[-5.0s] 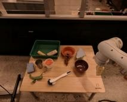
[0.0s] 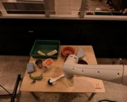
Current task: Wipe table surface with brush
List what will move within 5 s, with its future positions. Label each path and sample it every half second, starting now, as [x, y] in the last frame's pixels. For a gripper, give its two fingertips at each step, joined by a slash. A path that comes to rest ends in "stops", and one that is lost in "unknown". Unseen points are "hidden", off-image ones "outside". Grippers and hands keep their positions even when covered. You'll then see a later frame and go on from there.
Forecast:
white dish brush: [57, 79] [57, 79] [57, 79] [57, 79] [57, 79] [57, 79] [57, 79] [58, 79] [59, 80] [59, 80] [58, 81]
robot's right gripper: [71, 85]/[64, 72] [68, 86]/[62, 74] [69, 87]/[63, 74] [70, 87]/[63, 75] [67, 85]/[60, 74] [66, 84]/[59, 73] [66, 83]/[59, 72] [64, 81]/[60, 76] [64, 79]/[63, 79] [64, 79]/[63, 79] [62, 79]/[62, 78]

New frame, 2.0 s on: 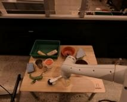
white dish brush: [57, 79] [57, 79] [57, 79] [58, 79] [59, 80] [59, 80] [58, 81] [56, 81] [56, 80] [58, 77] [56, 76]
robot's right gripper: [67, 85]/[60, 74] [66, 84]/[59, 73] [66, 83]/[59, 72] [64, 81]/[60, 76] [64, 79]/[63, 79] [64, 79]/[63, 79] [62, 79]/[62, 78] [60, 79]/[60, 78] [61, 78]/[60, 78] [63, 76]/[62, 75] [61, 74]/[60, 73]

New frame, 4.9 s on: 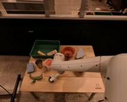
white dish brush: [57, 75] [56, 79] [59, 79] [59, 76] [55, 77] [57, 79] [60, 78] [56, 77] [54, 80] [58, 81] [60, 78]
robot's right gripper: [62, 74]/[61, 73] [60, 76]/[59, 75] [65, 78]/[64, 77] [65, 74]/[65, 73] [59, 74]/[59, 73] [61, 78]/[60, 78] [66, 76]/[66, 75] [62, 73]/[61, 73] [58, 78]/[57, 77] [64, 79]/[63, 78] [65, 75]/[65, 74]

